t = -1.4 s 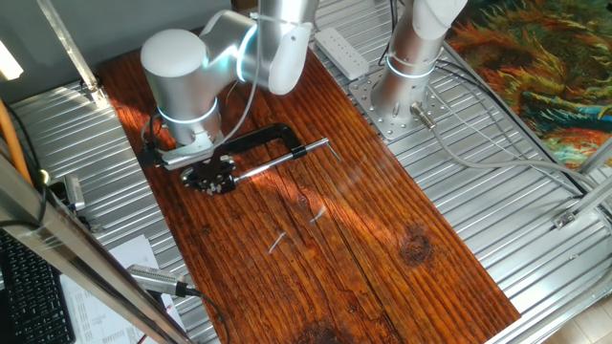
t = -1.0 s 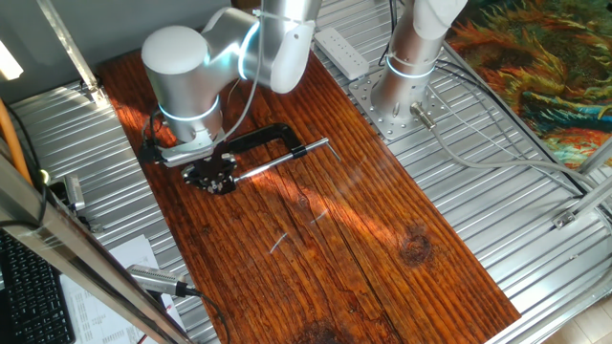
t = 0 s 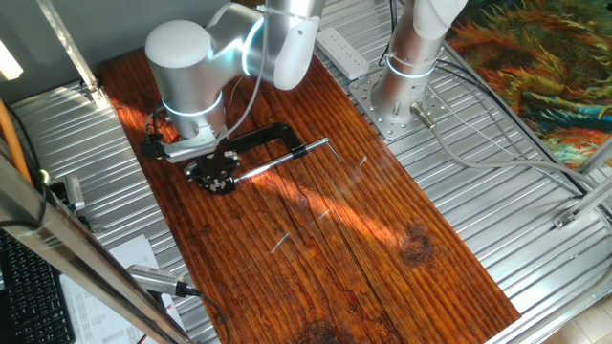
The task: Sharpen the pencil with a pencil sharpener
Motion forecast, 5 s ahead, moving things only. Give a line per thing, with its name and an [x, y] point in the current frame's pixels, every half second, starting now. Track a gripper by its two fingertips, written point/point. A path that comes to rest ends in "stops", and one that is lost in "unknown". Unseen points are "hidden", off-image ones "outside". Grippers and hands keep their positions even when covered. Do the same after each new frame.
gripper: [219, 186]/[216, 187] [225, 183]/[222, 184] [234, 183]/[231, 184] [236, 186]/[233, 187] [237, 187]/[233, 188] [240, 184]/[237, 185] [241, 185]/[238, 186] [241, 187]/[238, 188] stops

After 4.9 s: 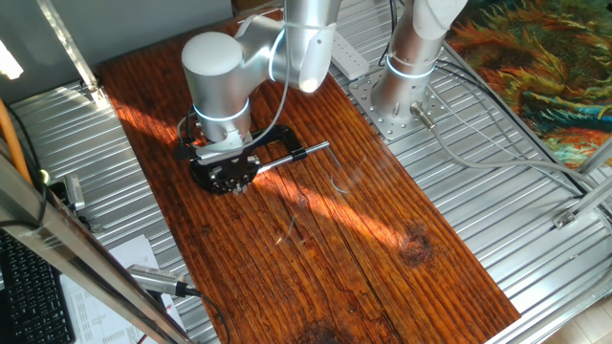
gripper: [240, 191]/[237, 192] [241, 189]/[235, 191] [239, 189]/[231, 191] [228, 185]/[228, 185] [210, 175]/[210, 175] [196, 164]/[196, 164] [183, 150]/[183, 150] [177, 141]/[177, 141] stops

